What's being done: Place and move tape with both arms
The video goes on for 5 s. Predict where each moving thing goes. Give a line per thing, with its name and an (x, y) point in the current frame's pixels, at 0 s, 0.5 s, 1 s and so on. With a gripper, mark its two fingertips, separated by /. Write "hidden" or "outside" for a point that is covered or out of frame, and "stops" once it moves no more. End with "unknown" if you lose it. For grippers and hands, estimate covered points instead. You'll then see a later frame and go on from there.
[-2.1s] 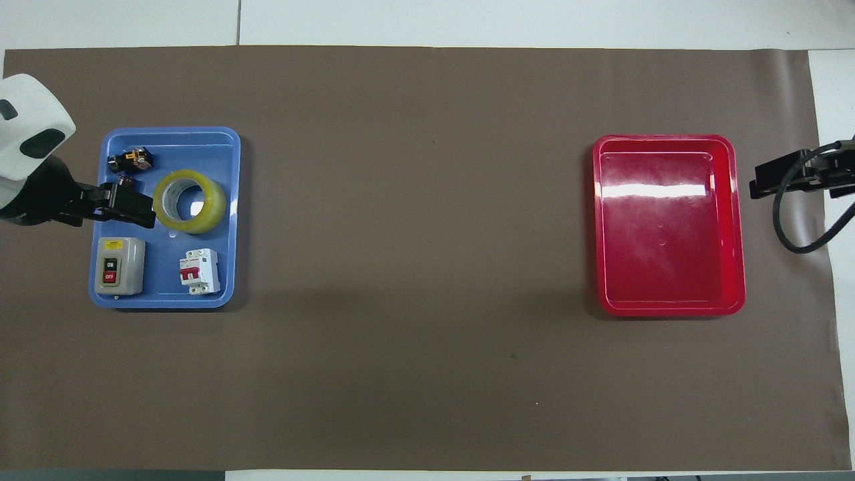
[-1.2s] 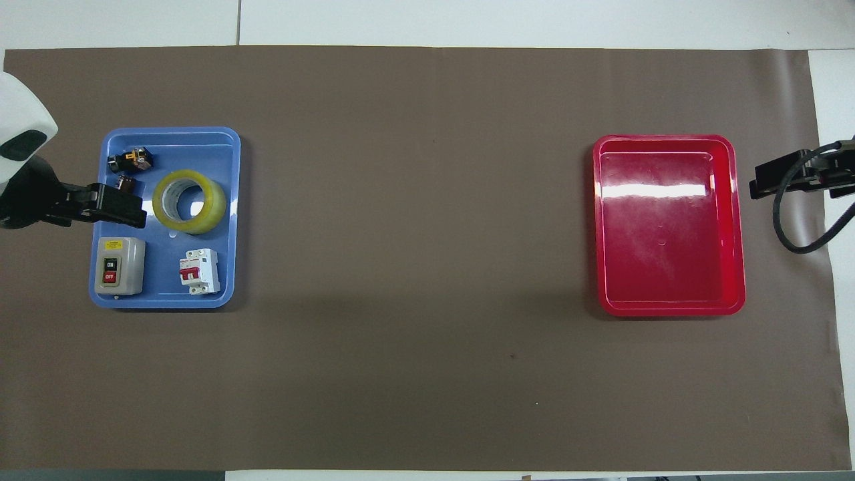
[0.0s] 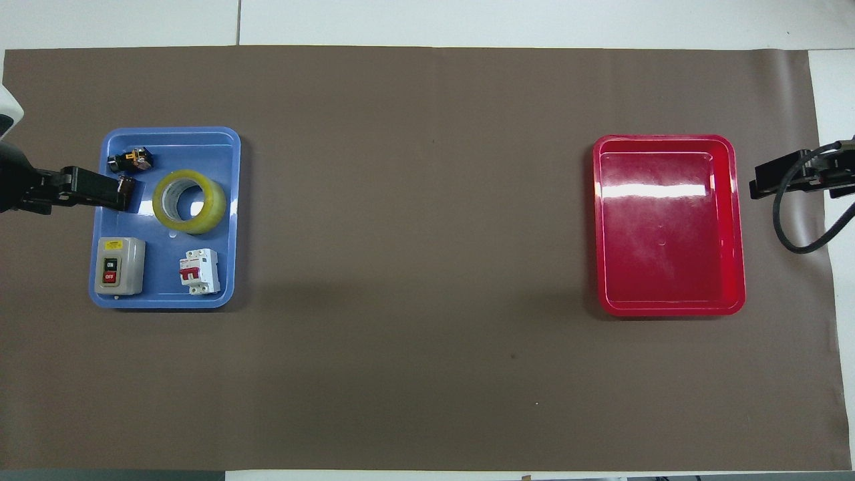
yellow tape roll: (190, 202) (190, 202) (190, 202) (189, 203) (215, 197) (314, 165) (414, 189) (434, 205) stops
robot's left gripper: (114, 200)/(45, 204) (133, 167)/(80, 177) (160, 192)/(118, 200) (170, 208)/(140, 214) (166, 203)/(155, 205) (279, 167)/(267, 171) (410, 197)/(399, 201) (418, 208)/(406, 213) (380, 158)/(332, 182) (196, 168)/(128, 182) (126, 218)/(53, 229)
robot's right gripper: (833, 187)/(758, 189) (833, 187)/(758, 189) (833, 187)/(758, 189) (833, 187)/(758, 189) (833, 187)/(758, 189) (833, 187)/(758, 189) (833, 188)/(757, 189) (818, 192)/(745, 193) (684, 171)/(620, 178) (531, 190)/(477, 191) (482, 193)/(434, 194)

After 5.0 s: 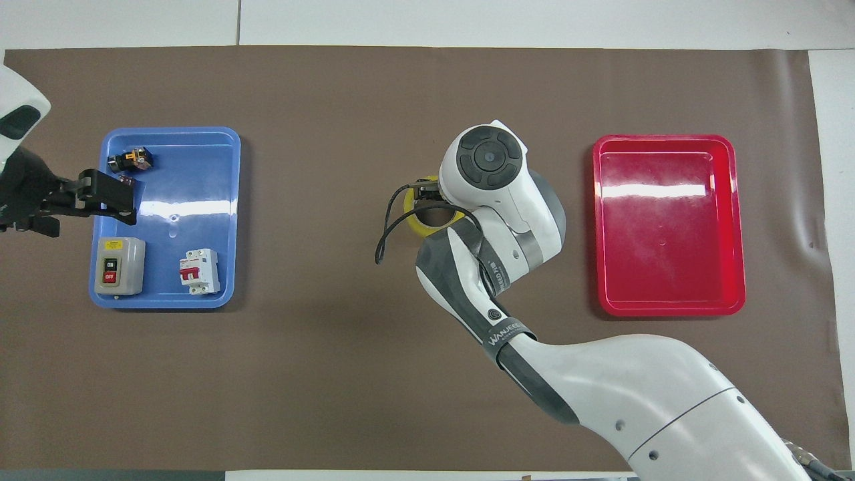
yellow tape roll: (434, 207) (435, 208) (467, 200) (549, 174) (643, 189) (670, 214) (665, 224) stops
robot's left gripper: (130, 214)/(57, 226) (127, 231)/(53, 238) (134, 228)/(63, 234) (138, 230)/(66, 235) (136, 228)/(63, 234) (128, 228)/(55, 234) stops
robot's right gripper: (481, 193)/(433, 194) (482, 201)/(444, 208) (472, 204)/(462, 207) (569, 167)/(557, 170) (696, 175)/(684, 180) (697, 204)/(687, 208) (691, 211)/(681, 216) (706, 205)/(674, 216) (756, 191)/(699, 190) outside/(783, 196) outside/(779, 218)

